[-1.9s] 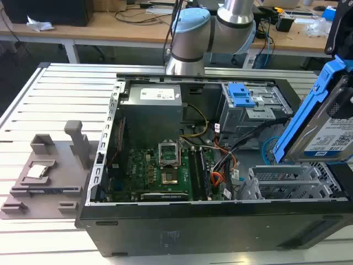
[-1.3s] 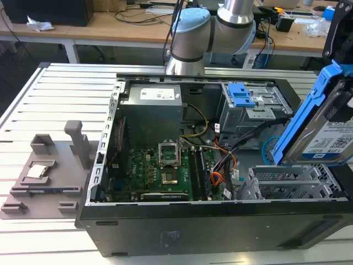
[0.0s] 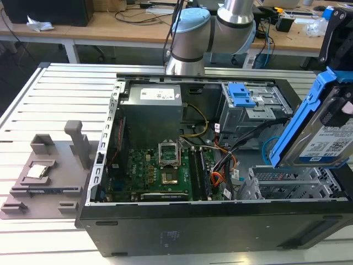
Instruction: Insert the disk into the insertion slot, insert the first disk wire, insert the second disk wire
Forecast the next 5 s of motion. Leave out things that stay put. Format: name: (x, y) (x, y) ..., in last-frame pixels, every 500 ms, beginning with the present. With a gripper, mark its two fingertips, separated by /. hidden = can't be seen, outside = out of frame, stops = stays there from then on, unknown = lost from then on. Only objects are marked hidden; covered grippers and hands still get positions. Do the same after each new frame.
hard disk in blue caddy: (333, 123) (331, 124) (331, 125) (330, 126) (329, 128) (328, 130) (326, 132) (325, 134) (324, 135) (323, 136) (322, 137)
gripper: (317, 105)/(328, 120) (316, 107)/(327, 122) (315, 108)/(326, 123) (314, 109)/(325, 124) (314, 109)/(324, 125) (313, 110)/(323, 125) (311, 113)/(321, 128) (308, 117)/(318, 132) (307, 119)/(316, 134) (306, 121)/(315, 136) (305, 122)/(314, 137)

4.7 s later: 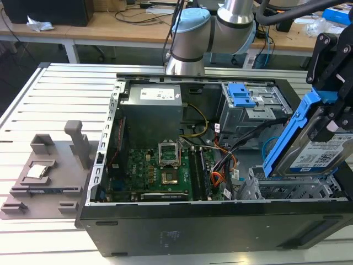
hard disk in blue caddy: (323, 136) (321, 138) (320, 139) (319, 140) (318, 141) (317, 142) (315, 142) (312, 140) (310, 140) (308, 142) (305, 144)
gripper: (305, 121)/(315, 136) (304, 123)/(313, 138) (303, 125)/(312, 140) (302, 126)/(311, 141) (301, 127)/(310, 142) (300, 128)/(309, 143) (299, 129)/(308, 144) (296, 126)/(304, 140) (294, 127)/(302, 141) (291, 128)/(299, 142) (289, 131)/(297, 145)

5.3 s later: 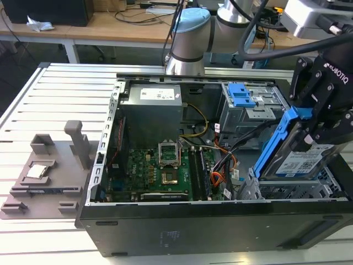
hard disk in blue caddy: (304, 146) (303, 148) (302, 150) (300, 152) (297, 156) (296, 158) (294, 160) (294, 160) (280, 183) (277, 188) (276, 189)
gripper: (288, 132)/(296, 146) (288, 134)/(295, 148) (286, 136)/(293, 150) (285, 138)/(292, 152) (282, 142)/(289, 156) (281, 144)/(287, 158) (279, 147)/(285, 161) (279, 148)/(285, 161) (278, 144)/(287, 164) (278, 144)/(287, 164) (280, 151)/(283, 158)

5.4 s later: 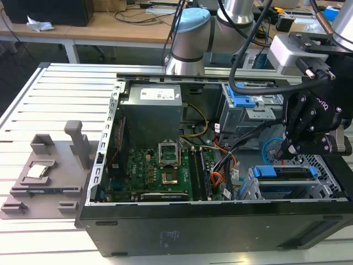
gripper: (282, 154)/(282, 155) (282, 154)/(282, 155) (289, 153)/(289, 153) (289, 154)/(289, 154) (287, 156)/(287, 157) (288, 157)/(288, 157) (288, 157)/(288, 157) (288, 157)/(288, 157) (286, 152)/(291, 162) (283, 146)/(287, 155) (285, 138)/(290, 148)

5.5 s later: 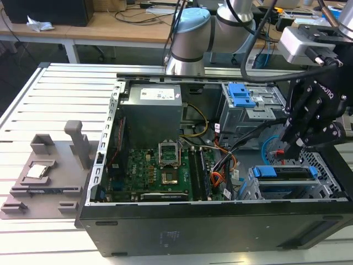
gripper: (285, 139)/(290, 149) (284, 142)/(289, 152) (286, 145)/(291, 155) (285, 147)/(290, 157) (285, 148)/(289, 157) (286, 151)/(288, 154) (286, 151)/(288, 154) (286, 151)/(288, 154) (289, 156)/(290, 159) (290, 159)/(292, 162) (292, 161)/(293, 164)

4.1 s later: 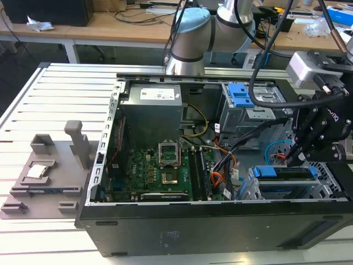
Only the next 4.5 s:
gripper: (289, 157)/(291, 160) (290, 159)/(292, 162) (292, 161)/(293, 164) (292, 160)/(293, 163) (293, 160)/(294, 163) (293, 161)/(295, 164) (294, 161)/(295, 164) stops

